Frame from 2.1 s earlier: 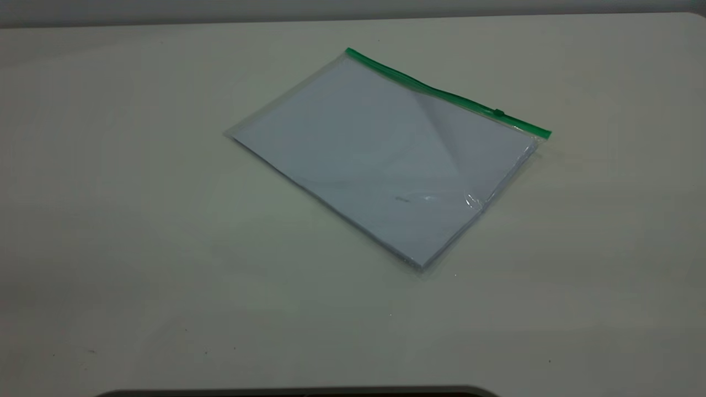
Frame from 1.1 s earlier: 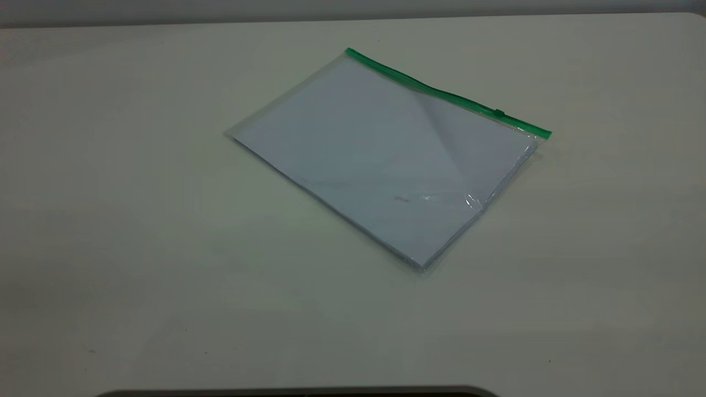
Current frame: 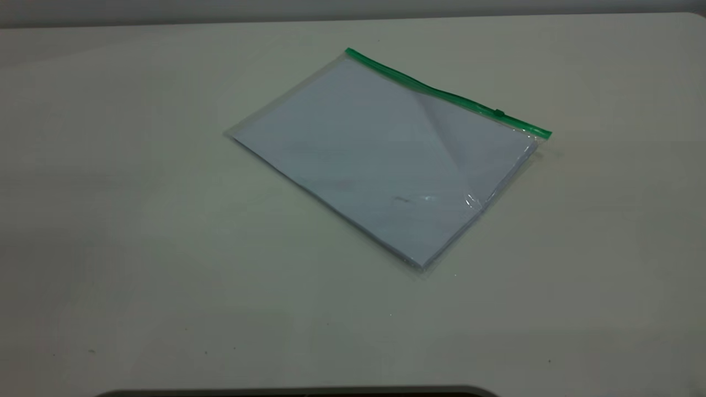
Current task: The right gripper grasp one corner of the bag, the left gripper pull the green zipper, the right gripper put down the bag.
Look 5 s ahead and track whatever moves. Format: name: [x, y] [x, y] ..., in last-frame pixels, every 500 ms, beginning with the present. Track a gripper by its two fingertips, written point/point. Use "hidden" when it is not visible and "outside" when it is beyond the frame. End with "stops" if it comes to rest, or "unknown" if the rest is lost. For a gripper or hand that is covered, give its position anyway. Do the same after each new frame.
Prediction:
clear plastic bag with green zipper: [387, 151] [387, 151] [387, 151] [387, 151] [387, 151] [384, 151] [370, 163] [345, 176] [334, 152] [328, 153] [327, 153]
robot's left gripper: outside outside outside outside outside outside outside outside outside [390, 23]/[397, 36] [391, 29]/[397, 41]
robot's right gripper: outside outside [558, 98]/[589, 108] [552, 122]/[570, 137] [528, 146]/[545, 159] [497, 144]/[509, 152] [479, 148]/[480, 149] [469, 117]/[470, 117] [433, 81]/[434, 80] [421, 85]/[422, 84] [420, 85]/[421, 84]

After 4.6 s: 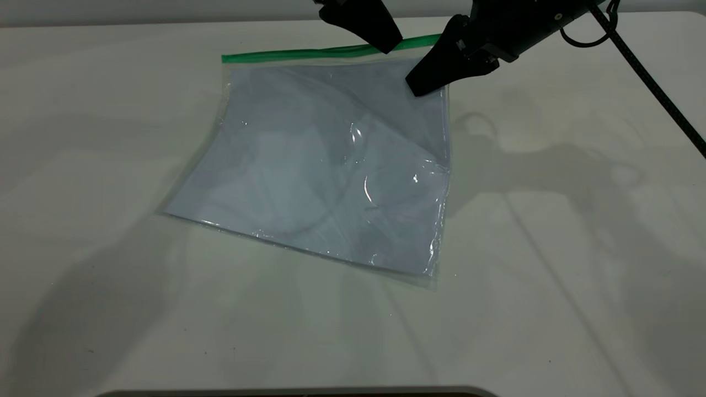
clear plastic bag with green zipper: [327, 153] [327, 153] [327, 153] [339, 149] [349, 142] [348, 136] [342, 134] [336, 134] [335, 133] [353, 149] [363, 167]
robot's left gripper: [390, 25]/[396, 37] [391, 35]/[397, 46] [393, 40]/[395, 45] [400, 36]/[401, 38] [388, 28]/[389, 29] [352, 32]/[353, 33] [287, 51]/[288, 53] [226, 55]/[227, 56] [189, 59]/[191, 60] [204, 2]/[211, 3] outside
robot's right gripper: [421, 85]/[422, 84] [420, 85]/[421, 84] [420, 85]/[421, 85] [431, 74]/[432, 73] [442, 60]/[443, 60] [440, 53]/[441, 53] [436, 47]/[437, 47] [437, 45]/[438, 45] [439, 44]/[440, 44] [452, 62]/[453, 61] [475, 94]/[494, 83]

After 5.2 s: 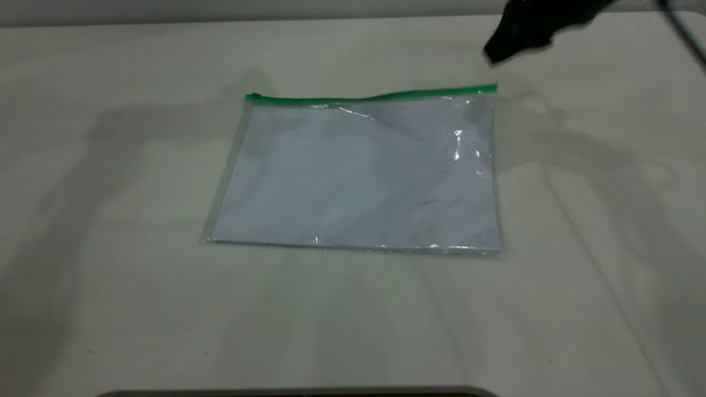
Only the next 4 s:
robot's right gripper: [497, 48]/[527, 31] outside outside outside outside outside outside outside outside

